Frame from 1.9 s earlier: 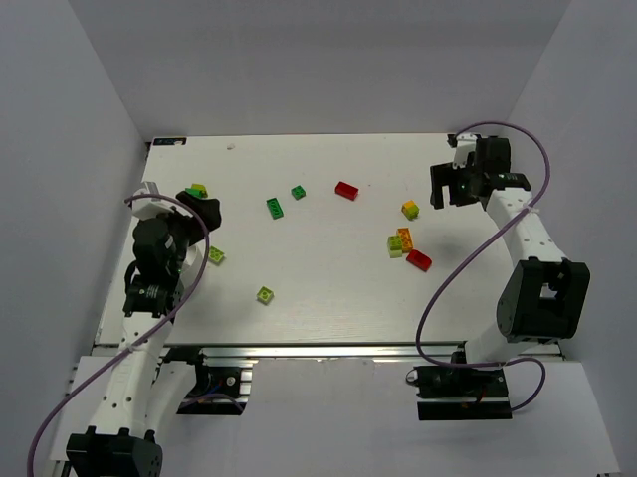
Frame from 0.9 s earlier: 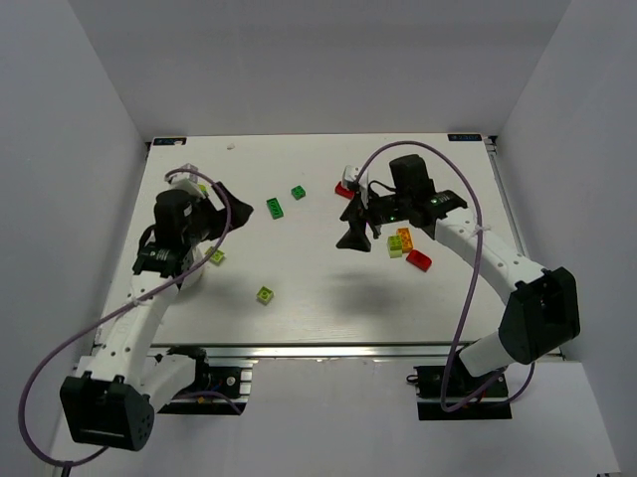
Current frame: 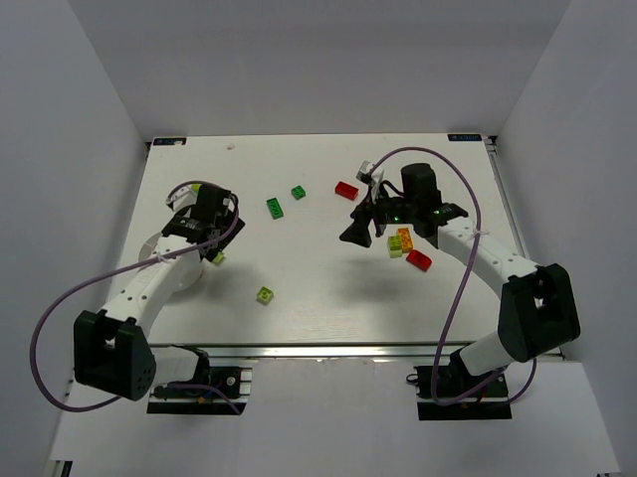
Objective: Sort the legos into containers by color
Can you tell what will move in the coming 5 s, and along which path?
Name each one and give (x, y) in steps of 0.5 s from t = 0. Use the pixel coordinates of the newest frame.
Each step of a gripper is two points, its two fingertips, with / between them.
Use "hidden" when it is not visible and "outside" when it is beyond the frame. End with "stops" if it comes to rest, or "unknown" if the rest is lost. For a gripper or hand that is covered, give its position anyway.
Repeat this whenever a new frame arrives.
dark green lego brick: hidden hidden hidden (194, 194) (194, 194) (194, 194) (195, 195) (196, 197) (204, 197) (228, 196) (257, 200)
lime green lego brick: (199, 191) hidden hidden (199, 191) (199, 191) (199, 191) (200, 192) (201, 194) (210, 195) (235, 194) (265, 199)
robot's left gripper: (218, 247)/(236, 227) (215, 239)/(235, 220) (202, 207)/(227, 189) (182, 212)/(200, 189) (176, 209)/(186, 184) (186, 213)/(192, 188) (188, 203)/(192, 179) (189, 201)/(194, 182) (196, 202)/(201, 188) (218, 206)/(224, 191) (255, 204)/(261, 190)
robot's right gripper: (339, 236)/(350, 216) (342, 233)/(353, 214) (345, 225)/(361, 206) (345, 225)/(361, 206) (345, 225)/(360, 206) (344, 226)/(360, 208) (345, 231)/(360, 213) (347, 236)/(362, 218) (346, 235)/(361, 218) (343, 237)/(356, 221) (333, 223)/(346, 217)

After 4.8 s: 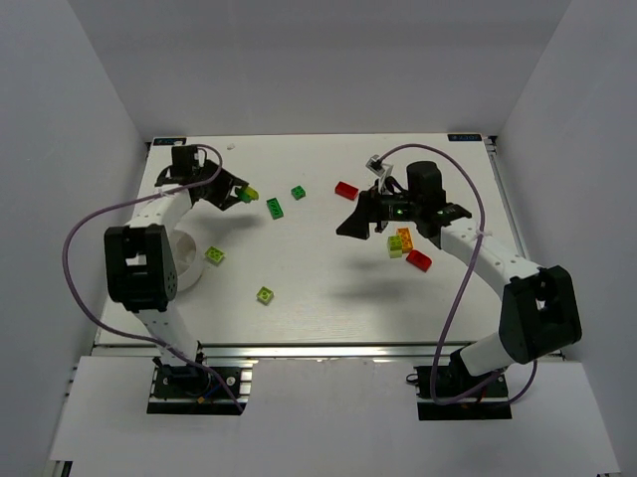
dark green lego brick: (243, 195) (274, 208) (298, 214) (309, 213) (312, 212) (312, 212) (311, 214) (325, 201) (329, 190) (324, 189) (318, 192)
lime green lego brick: (251, 194) (282, 207) (306, 213) (318, 213) (320, 213) (320, 213) (320, 214) (335, 201) (338, 190) (332, 189) (326, 192)
robot's left gripper: (239, 198)/(246, 184) (271, 211)/(278, 198) (295, 215)/(303, 203) (307, 213)/(315, 202) (311, 214)/(319, 202) (308, 214)/(318, 198) (298, 209)/(310, 191) (287, 193)/(299, 180) (299, 186)/(308, 181) (309, 192)/(315, 185) (315, 191)/(318, 185)
robot's right gripper: (336, 229)/(349, 219) (329, 214)/(342, 209) (315, 220)/(329, 219) (311, 212)/(325, 210) (315, 213)/(323, 212) (316, 213)/(322, 212) (317, 215)/(323, 213) (335, 205)/(340, 203) (336, 187)/(338, 189) (334, 185)/(334, 189) (325, 191)/(326, 195)

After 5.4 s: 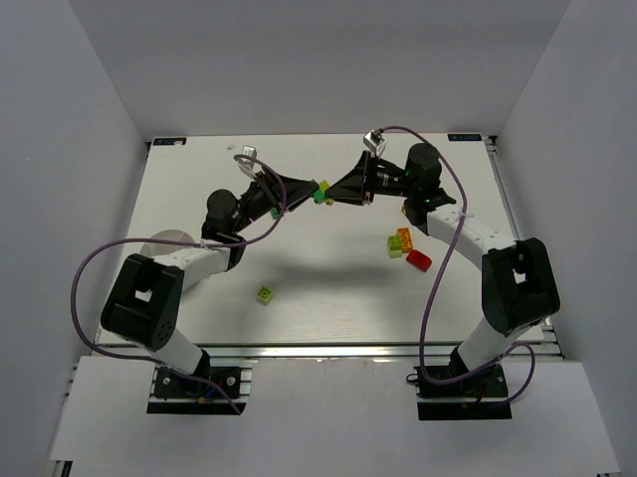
dark green lego brick: (317, 193) (301, 194) (246, 214) (170, 252) hidden (138, 254) (141, 256) (143, 256) (146, 259) (148, 265) (149, 268)
lime green lego brick: (325, 193) (340, 185) (345, 185) (335, 197) (334, 200) (333, 200) (332, 199) (332, 199) (332, 200) (333, 202) (328, 214)
robot's left gripper: (318, 188)/(319, 185) (302, 191)/(303, 187) (229, 202)/(238, 193) (156, 254)/(165, 244) (123, 260)/(129, 248) (122, 260)/(126, 248) (128, 262)/(131, 250) (129, 261)/(133, 249) (131, 259)/(134, 247) (131, 263)/(136, 246) (125, 248)/(127, 240)
robot's right gripper: (324, 192)/(325, 195) (352, 174)/(354, 177) (338, 189)/(343, 187) (333, 202)/(338, 197) (333, 203)/(339, 198) (332, 205)/(337, 201) (331, 202)/(336, 198) (331, 202)/(336, 198) (331, 203)/(337, 199) (332, 205)/(337, 201) (330, 214)/(333, 208)

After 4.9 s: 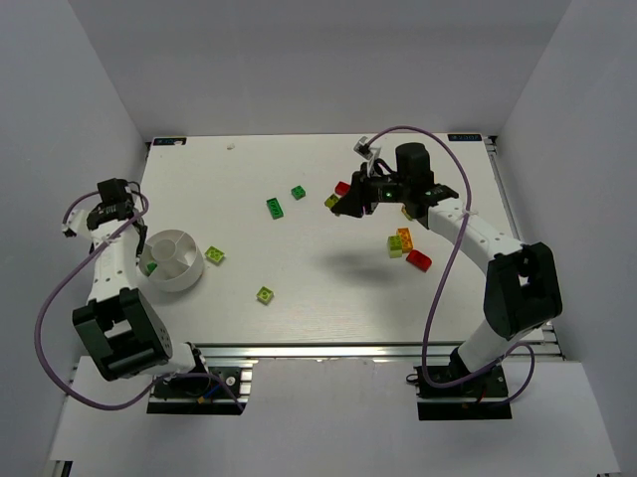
lime green lego brick: (333, 204) (315, 237) (298, 243) (294, 244) (296, 243) (302, 234) (300, 234) (299, 234) (298, 234) (286, 242) (243, 250)
robot's left gripper: (129, 261)/(134, 245) (151, 221)/(163, 198) (222, 228)/(234, 211) (285, 238)/(300, 226) (291, 233)/(302, 224) (292, 233)/(303, 225) (295, 233)/(304, 225) (297, 233)/(303, 228) (298, 233)/(303, 229) (284, 241)/(290, 236) (238, 250)/(244, 243)
robot's right gripper: (331, 208)/(336, 203) (318, 241)/(317, 231) (299, 250)/(299, 239) (294, 252)/(295, 240) (296, 249)/(298, 237) (303, 241)/(306, 230) (300, 239)/(303, 229) (298, 239)/(301, 228) (298, 239)/(301, 228) (296, 245)/(303, 222) (311, 232)/(311, 232)

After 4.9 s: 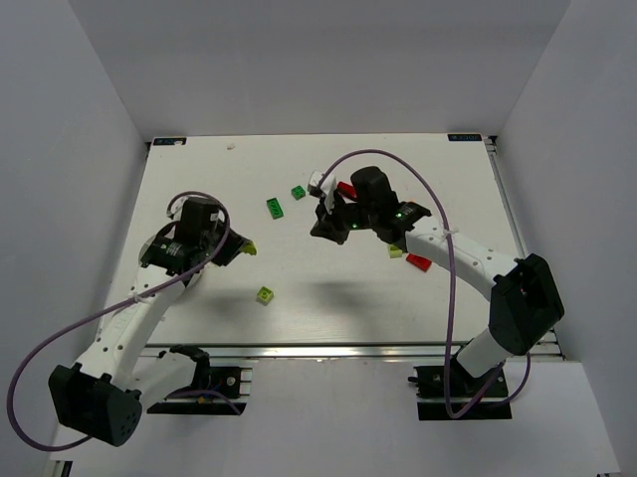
lime green lego brick: (246, 247) (213, 271) (186, 271) (172, 267) (165, 266) (169, 271) (171, 272) (171, 272) hidden hidden hidden
robot's left gripper: (241, 248)/(247, 241) (204, 272)/(210, 264) (173, 271)/(180, 265) (161, 265)/(167, 258) (155, 266)/(161, 259) (154, 274)/(164, 260) (162, 259)/(163, 257) (204, 233)/(220, 210) (214, 223)/(228, 201) stops
robot's right gripper: (310, 233)/(310, 233) (314, 231)/(314, 230) (317, 233)/(326, 216) (323, 230)/(331, 215) (328, 226)/(338, 211) (328, 227)/(338, 212) (329, 230)/(339, 214) (391, 212)/(409, 206) (394, 232)/(413, 228) (383, 241)/(401, 237) (386, 241)/(400, 238)

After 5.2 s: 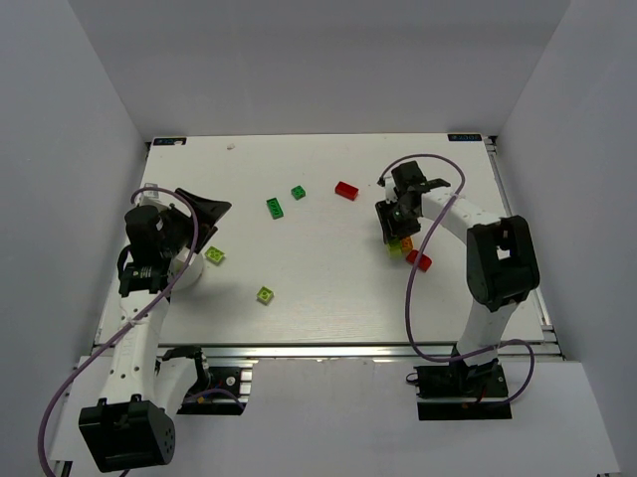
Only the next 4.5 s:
pale lime lego brick: (394, 248) (394, 249) (343, 213) (321, 203) (313, 206) (313, 206) (313, 206) (308, 212) (270, 224) hidden
small lime green lego brick: (393, 242) (394, 243) (347, 207) (328, 197) (320, 198) (320, 198) (320, 198) (320, 203) (323, 206) (327, 209)
robot's left gripper: (216, 225)/(229, 204) (217, 224)/(229, 203) (247, 215)/(256, 199) (289, 205)/(299, 196) (300, 199)/(308, 194) (307, 195)/(311, 192) (308, 196)/(311, 194) (305, 202)/(308, 200) (265, 212)/(271, 208) (182, 245)/(191, 236)
robot's right gripper: (386, 242)/(399, 238) (387, 244)/(397, 241) (345, 207)/(350, 203) (324, 193)/(324, 195) (316, 195)/(315, 197) (316, 194)/(314, 196) (316, 194)/(315, 197) (316, 200)/(314, 201) (318, 206)/(318, 205) (323, 209)/(326, 206)

